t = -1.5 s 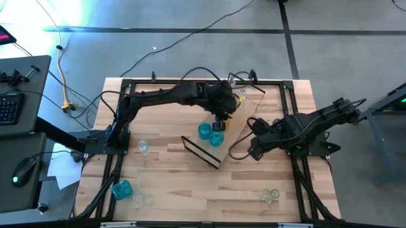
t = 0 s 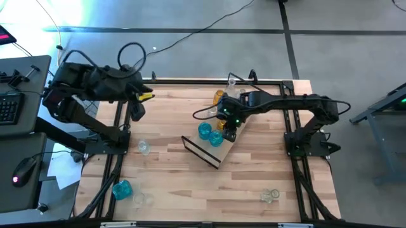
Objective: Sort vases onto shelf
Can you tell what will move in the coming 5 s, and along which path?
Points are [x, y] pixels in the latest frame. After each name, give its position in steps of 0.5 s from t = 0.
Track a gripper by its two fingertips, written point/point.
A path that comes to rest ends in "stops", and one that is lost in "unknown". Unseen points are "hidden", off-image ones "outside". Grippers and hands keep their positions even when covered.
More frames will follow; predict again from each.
amber glass vase: [224, 124] [224, 124] [224, 124] [224, 124] [225, 124] [226, 123] [229, 121] [235, 117] [239, 114] stops
robot's left gripper: [153, 91]/[154, 95] [155, 106]/[157, 110] [156, 108]/[157, 111] stops
robot's right gripper: [223, 133]/[225, 128] [223, 129]/[224, 124] [221, 129]/[223, 125] [221, 127]/[223, 122] [222, 129]/[224, 124] [225, 127]/[227, 122] [232, 127]/[234, 122] [237, 121]/[240, 116] [239, 116]/[242, 112] stops

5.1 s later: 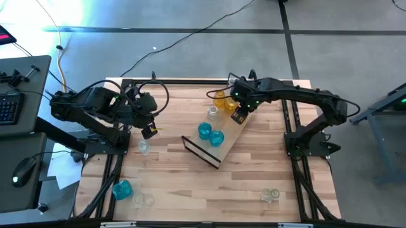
small clear glass vase: [144, 148] [144, 148] [144, 148] [144, 148] [144, 148] [144, 148] [144, 148] [145, 149] [148, 150] [152, 150] [157, 149]
robot's left gripper: [156, 110]/[158, 113] [159, 103]/[160, 107] [145, 114]/[146, 117] [132, 135]/[133, 138] [139, 144]/[139, 147] [142, 145]/[142, 148] [143, 145]/[143, 148] [143, 146]/[143, 149] [144, 149]/[145, 151] [145, 150]/[146, 151] [150, 150]/[151, 150]
robot's right gripper: [238, 114]/[241, 110] [230, 109]/[233, 104] [236, 120]/[240, 114] [239, 121]/[243, 115] stops

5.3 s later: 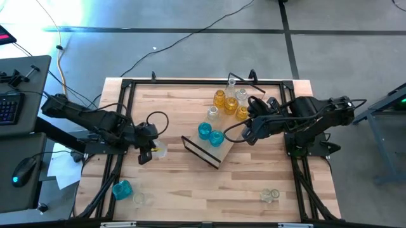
small clear glass vase: [159, 149] [171, 133] [184, 119] [203, 113] [218, 111] [223, 115] [224, 120] [224, 121] stops
robot's left gripper: [157, 149]/[157, 149] [164, 137]/[164, 138] [181, 117]/[181, 117] [200, 109]/[200, 110] [215, 111]/[215, 112] [220, 114]/[220, 115] [222, 120]/[222, 121] [223, 119]/[223, 120] [223, 119]/[223, 120] [224, 123]/[224, 124] [224, 123]/[224, 125]
robot's right gripper: [244, 122]/[248, 117] [247, 123]/[251, 117] [248, 125]/[252, 120] [249, 132]/[253, 127] [249, 134]/[254, 129] stops

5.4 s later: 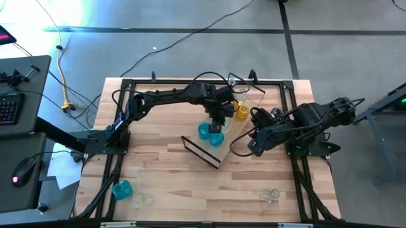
robot's left gripper: [225, 122]/[224, 125] [226, 122]/[225, 124] [226, 120]/[225, 122] [226, 121]/[226, 124] [226, 120]/[225, 125] [236, 106]/[235, 112] [198, 78]/[199, 85] [159, 82]/[161, 88] [141, 80]/[143, 87] [138, 81]/[140, 88] [138, 81]/[140, 88]
robot's right gripper: [250, 135]/[254, 130] [250, 135]/[254, 130] [250, 135]/[254, 130] [250, 136]/[254, 130] [250, 136]/[254, 131] [249, 135]/[254, 130] [234, 145]/[238, 141] [238, 146]/[238, 146] [233, 142]/[233, 142] [232, 137]/[232, 137] [231, 134]/[231, 134]

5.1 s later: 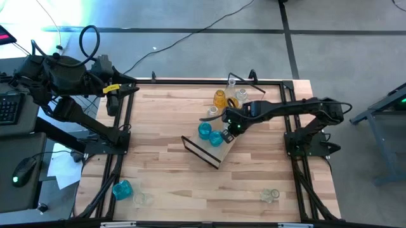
small clear glass vase: [227, 130] hidden hidden hidden hidden hidden hidden hidden hidden hidden [223, 122]
robot's left gripper: [138, 81]/[140, 88] [138, 81]/[140, 88] [138, 81]/[140, 88] [138, 81]/[140, 88] [138, 81]/[140, 88] [141, 82]/[143, 89] [139, 81]/[141, 88] [138, 81]/[140, 88] [138, 81]/[140, 88] [141, 79]/[144, 87] [169, 108]/[171, 115]
robot's right gripper: [230, 133]/[230, 133] [227, 131]/[227, 131] [225, 127]/[225, 127] [223, 126]/[223, 126] [223, 123]/[223, 123] [221, 122]/[221, 122] [221, 127]/[221, 127] [221, 127]/[221, 127] [220, 122]/[220, 122] [225, 119]/[225, 119] [232, 135]/[232, 135]

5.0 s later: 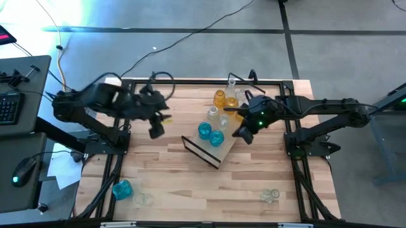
robot's left gripper: [169, 108]/[171, 115] [177, 128]/[177, 135] [186, 132]/[186, 139] [187, 125]/[188, 131] [172, 125]/[172, 132] [152, 120]/[151, 127] [143, 135]/[143, 142] [142, 145]/[142, 152] [147, 141]/[147, 147] stops
robot's right gripper: [232, 135]/[232, 135] [238, 142]/[238, 142] [240, 151]/[240, 151] [242, 156]/[242, 156] [237, 153]/[237, 153] [235, 152]/[235, 152] [246, 167]/[246, 167] [265, 194]/[265, 194] [277, 203]/[277, 203] [273, 204]/[273, 204] [272, 203]/[272, 202]

